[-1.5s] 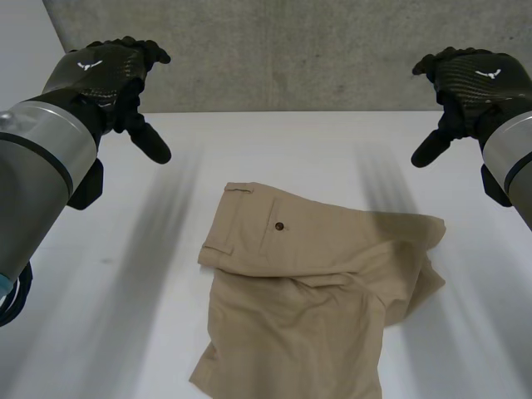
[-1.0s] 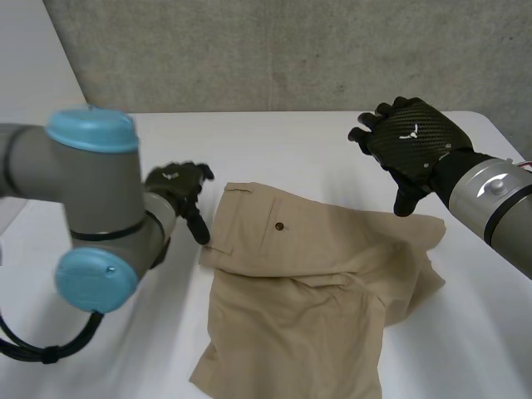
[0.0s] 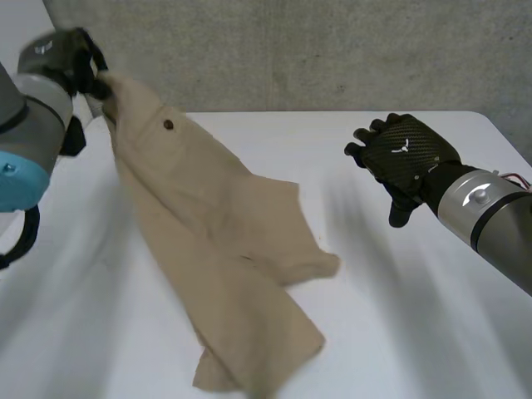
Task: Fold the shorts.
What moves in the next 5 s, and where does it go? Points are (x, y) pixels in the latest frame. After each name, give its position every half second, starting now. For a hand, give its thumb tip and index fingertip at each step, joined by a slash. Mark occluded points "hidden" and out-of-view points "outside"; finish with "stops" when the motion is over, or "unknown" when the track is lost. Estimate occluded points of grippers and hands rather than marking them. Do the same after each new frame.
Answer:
khaki shorts: (223, 239) (238, 257) (252, 274) (274, 274) (305, 270) (309, 278) (309, 278) (298, 229) (273, 131) (265, 116) (269, 163)
left robot hand: (108, 94)/(105, 70) (147, 141)/(148, 102) (186, 188)/(192, 134) (179, 218)/(185, 163) (184, 256)/(192, 200) (190, 304)/(200, 249) (202, 324)/(211, 270) (205, 258)/(209, 221) (180, 136)/(183, 111) (169, 135)/(173, 110) (176, 216)/(180, 189)
right robot hand: (396, 223)/(348, 151) (380, 246)/(339, 183) (364, 270)/(329, 215) (384, 246)/(358, 205) (424, 226)/(385, 166) (406, 239)/(362, 179) (343, 230)/(297, 182) (321, 153)/(289, 117) (353, 76)/(336, 51) (377, 103)/(363, 79) (381, 176)/(369, 151)

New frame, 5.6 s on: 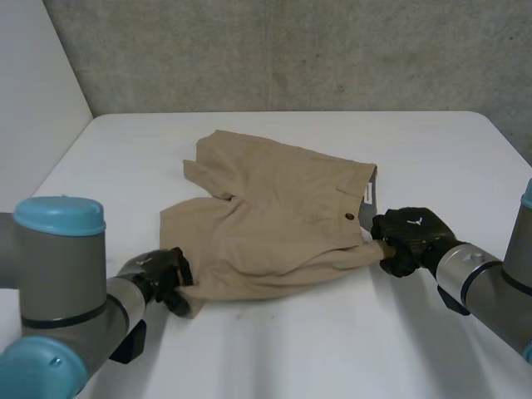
khaki shorts: (274, 220) (276, 221) (277, 221) (271, 198) (275, 209) (291, 200) (293, 189) (286, 196) (296, 201) (307, 219) (291, 221)
left robot hand: (185, 312)/(190, 283) (165, 286)/(175, 266) (154, 276)/(166, 255) (138, 214)/(151, 193) (162, 198)/(176, 176) (210, 171)/(219, 150) (210, 161)/(217, 121) (185, 192)/(193, 123) (177, 214)/(186, 139) (166, 188)/(172, 106) (216, 181)/(226, 107)
right robot hand: (386, 265)/(376, 236) (397, 287)/(378, 248) (389, 295)/(369, 265) (408, 210)/(395, 191) (407, 197)/(396, 182) (388, 188)/(378, 168) (386, 195)/(374, 162) (392, 234)/(381, 196) (408, 210)/(399, 191) (363, 195)/(334, 160) (294, 225)/(259, 165)

